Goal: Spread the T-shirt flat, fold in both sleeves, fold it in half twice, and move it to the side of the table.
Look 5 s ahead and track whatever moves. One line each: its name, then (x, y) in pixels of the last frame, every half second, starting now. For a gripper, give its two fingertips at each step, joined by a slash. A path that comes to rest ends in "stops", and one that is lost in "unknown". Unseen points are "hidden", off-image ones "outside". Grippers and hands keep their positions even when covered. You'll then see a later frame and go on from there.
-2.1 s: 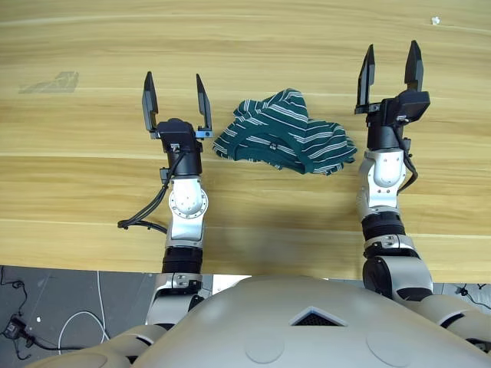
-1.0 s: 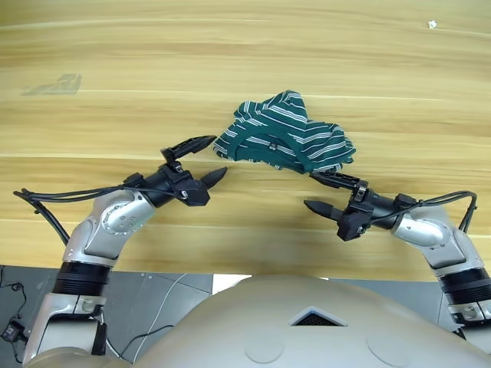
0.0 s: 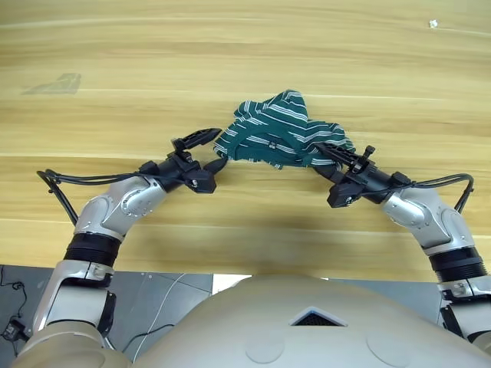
left gripper: (222, 130)/(229, 158) (229, 129)/(233, 157) (235, 127)/(239, 151) (243, 124)/(246, 136) (236, 136)/(238, 143) (239, 133)/(244, 158) (221, 106)/(240, 151) (223, 106)/(242, 150) (226, 114)/(238, 150) (229, 122)/(234, 145) (222, 103)/(223, 111)
right gripper: (311, 164)/(313, 143) (311, 155)/(309, 148) (313, 137)/(313, 131) (311, 137)/(311, 132) (311, 136)/(310, 132) (310, 132)/(309, 128) (310, 96)/(309, 91) (307, 91)/(306, 86) (306, 93)/(305, 89) (305, 96)/(304, 91) (314, 95)/(313, 90)

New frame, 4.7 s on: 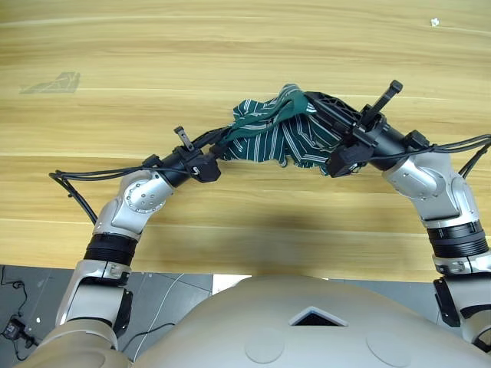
green striped T-shirt: (284, 128) (278, 124) (276, 62) (274, 16) (275, 49) (270, 135) (268, 159) (269, 159) (267, 156) (266, 147) (267, 158)
left gripper: (232, 127)/(233, 136) (215, 87)/(216, 94) outside outside (184, 53)/(186, 59) (210, 193)/(209, 198) (218, 228)/(211, 241) (221, 79)/(224, 114) (236, 59)/(240, 91) (217, 64)/(220, 96) (223, 88)/(228, 119)
right gripper: (305, 97)/(304, 92) (320, 94)/(320, 89) outside outside (375, 19)/(374, 16) (342, 175)/(342, 170) (336, 236)/(335, 217) (317, 128)/(319, 101) (304, 103)/(307, 75) (329, 102)/(335, 75) (330, 116)/(333, 92)

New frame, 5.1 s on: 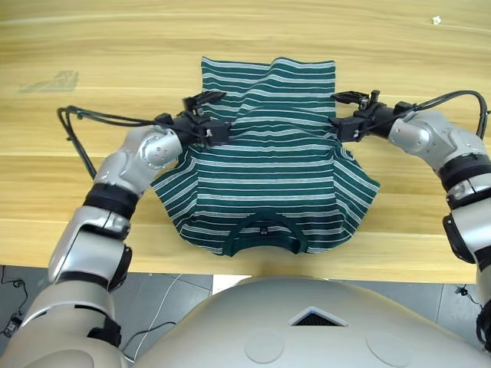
green striped T-shirt: (267, 161) (267, 161) (267, 159) (269, 157) (269, 156) (269, 156) (269, 156) (272, 154) stops
left gripper: (226, 94)/(231, 125) (210, 21)/(218, 61) (84, 14)/(144, 14) (72, 83)/(125, 79) (108, 157)/(145, 151) (147, 188)/(170, 184) (160, 184)/(171, 182) (174, 169)/(179, 167) (223, 186)/(228, 186) (233, 187)/(247, 194) (190, 153)/(218, 168)
right gripper: (328, 120)/(331, 96) (319, 86)/(322, 59) (302, 106)/(303, 83) outside outside outside (426, 0)/(480, 0) (414, 0)/(468, 0) (404, 0)/(458, 0) (394, 0)/(456, 0) (395, 108)/(424, 93)

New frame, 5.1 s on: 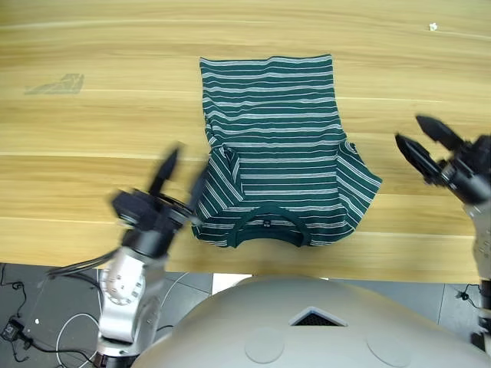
left gripper: (180, 145)/(210, 161) (94, 147)/(122, 143) (136, 161)/(161, 161) (141, 159)/(166, 159) (147, 157)/(171, 158) (161, 160)/(185, 163) (157, 156)/(183, 160) (190, 203)/(191, 219) (205, 205)/(199, 219) (199, 213)/(196, 223) (194, 221)/(193, 228)
right gripper: (396, 135)/(416, 116) (383, 184)/(394, 174) (376, 182)/(379, 177) (366, 172)/(368, 168) (356, 163)/(357, 159) (318, 186)/(320, 182) (332, 168)/(342, 143) (368, 196)/(369, 180) (348, 222)/(348, 206) (353, 223)/(353, 212) (359, 225)/(359, 217)

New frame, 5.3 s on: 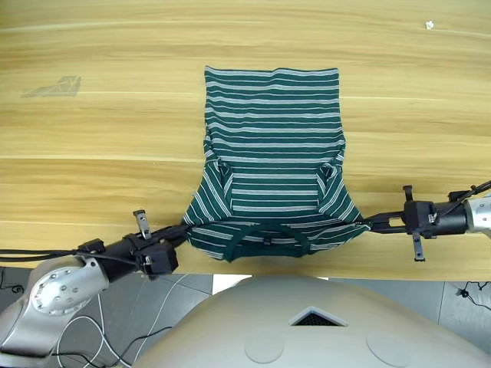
green striped T-shirt: (275, 166) (265, 156) (261, 129) (257, 118) (254, 110) (258, 116) (281, 146) (298, 169) (292, 162) (287, 155) (285, 154)
left gripper: (190, 225)/(191, 230) (173, 199)/(173, 205) (179, 94)/(178, 100) (125, 42)/(145, 51) (81, 0)/(121, 12) (80, 7)/(134, 18) (102, 43)/(151, 62) (129, 80)/(170, 106) (173, 122)/(197, 147) (217, 164)/(223, 188) (231, 183)/(232, 202)
right gripper: (362, 225)/(362, 221) (368, 198)/(367, 193) (337, 84)/(336, 79) (341, 71)/(350, 56) (337, 66)/(350, 42) (308, 102)/(310, 77) (319, 164)/(312, 141) (329, 212)/(317, 190) (333, 202)/(327, 177) (338, 191)/(337, 164) (335, 198)/(335, 177)

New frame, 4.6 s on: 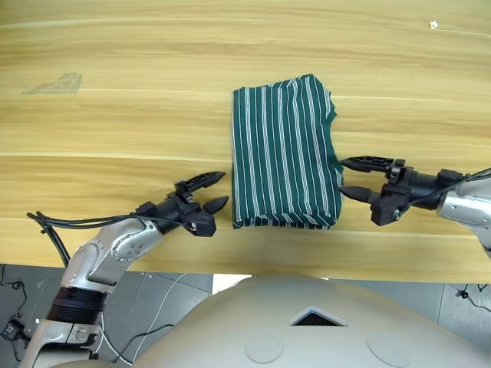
green striped T-shirt: (285, 154) (285, 154) (285, 154) (285, 154) (282, 157) (279, 160) (274, 156) (268, 147) (265, 138) (266, 130) (430, 124)
left gripper: (226, 173)/(229, 196) (232, 185)/(233, 203) (239, 198)/(238, 211) (245, 211)/(242, 218) (230, 189)/(228, 195) (214, 167)/(213, 173) (202, 129)/(206, 139) (192, 82)/(204, 97) (167, 49)/(190, 64) (118, 41)/(157, 45) (135, 69)/(173, 75)
right gripper: (338, 189)/(339, 162) (334, 200)/(334, 180) (330, 212)/(328, 199) (326, 223)/(323, 218) (334, 190)/(332, 185) (342, 157)/(342, 151) (339, 133)/(341, 123) (329, 115)/(333, 97) (303, 113)/(306, 88) (254, 133)/(251, 103) (423, 119)/(449, 105)

